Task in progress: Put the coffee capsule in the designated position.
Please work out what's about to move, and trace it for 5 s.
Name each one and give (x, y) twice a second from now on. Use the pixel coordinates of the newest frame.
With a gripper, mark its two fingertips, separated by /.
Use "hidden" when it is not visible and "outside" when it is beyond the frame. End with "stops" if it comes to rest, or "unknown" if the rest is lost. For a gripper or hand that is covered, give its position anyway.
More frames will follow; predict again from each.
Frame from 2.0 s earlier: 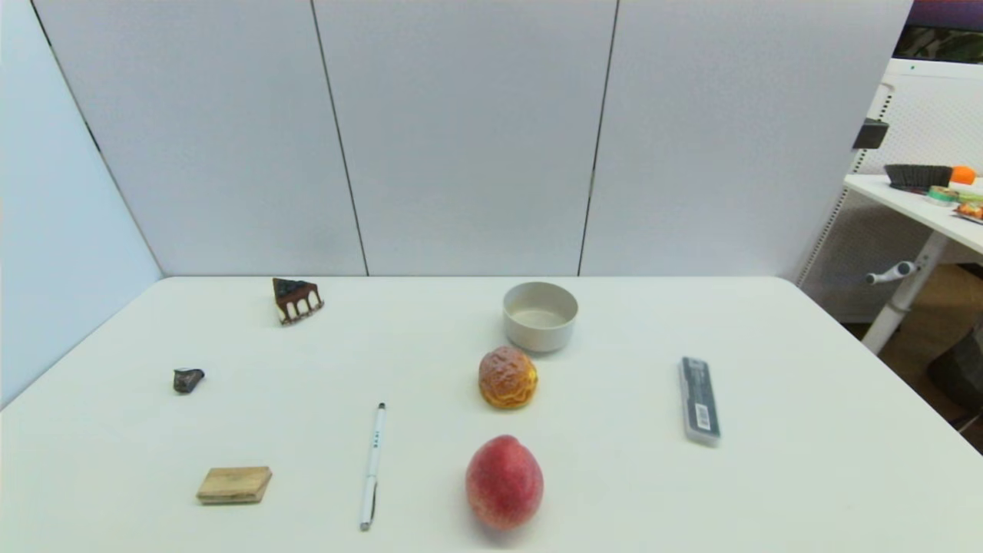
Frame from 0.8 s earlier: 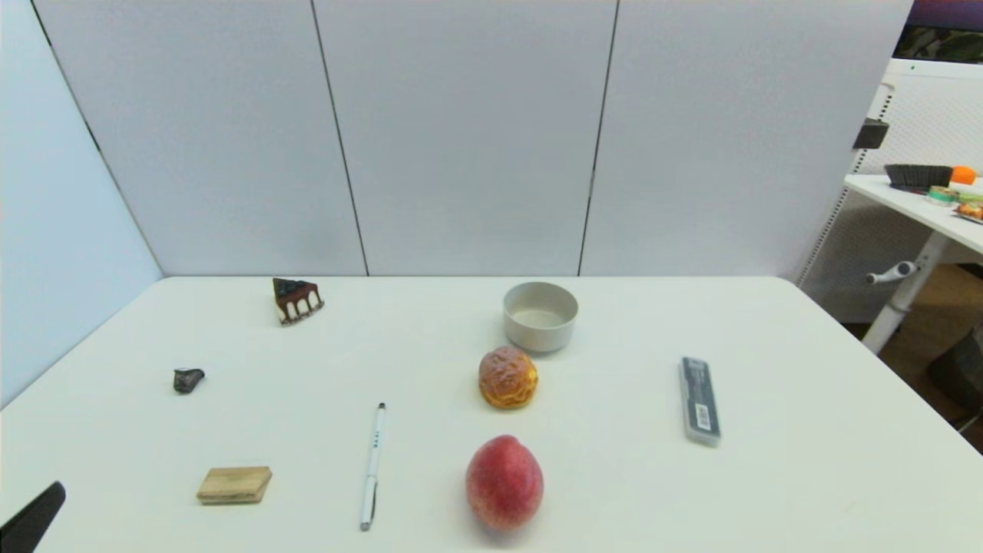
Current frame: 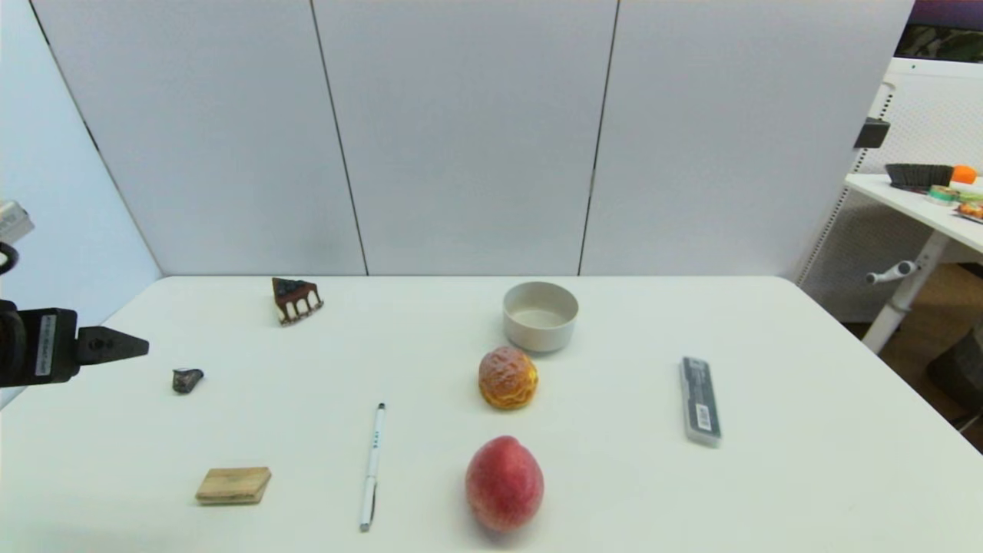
dark coffee capsule: (187, 379) (187, 379) (187, 379) (187, 379) (187, 379) (190, 378) (213, 353) (260, 296) (381, 243) hidden hidden
robot's left gripper: (25, 352)/(139, 346) (48, 360)/(143, 368) (92, 369)/(173, 378) (124, 373)/(198, 382) (145, 369)/(206, 377) (179, 374)/(197, 377) (196, 367)/(212, 370) (243, 296)/(259, 299) (364, 240)/(378, 241) (455, 212)/(468, 210) (508, 237)/(522, 236)

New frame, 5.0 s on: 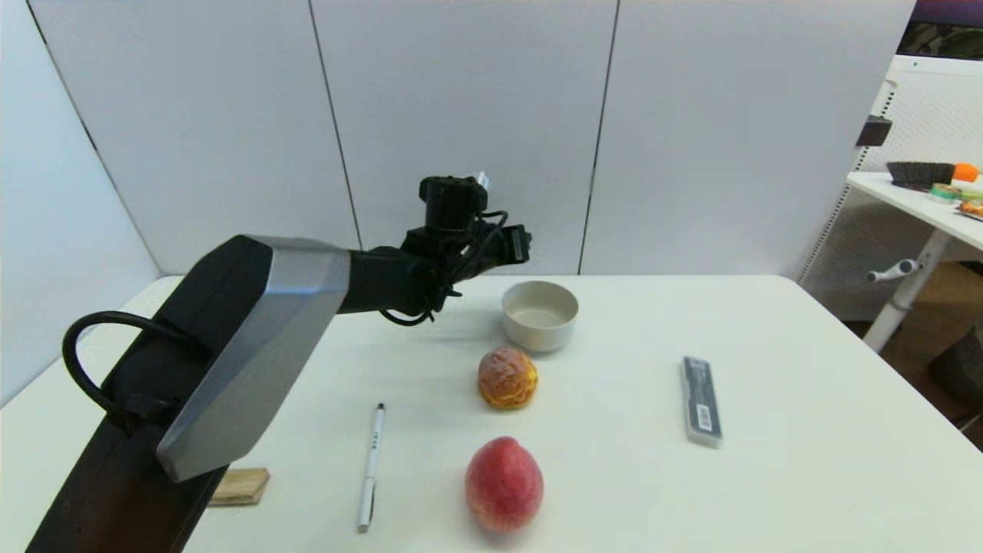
robot's left gripper: (508, 237)/(522, 236) (522, 259)/(535, 259) (521, 262)/(534, 261) (521, 262)/(534, 261) (517, 260)/(530, 260) (510, 261)/(538, 260) (500, 243)/(543, 243) (380, 207)/(431, 229) (144, 315)/(218, 353) (24, 493)/(138, 521) outside

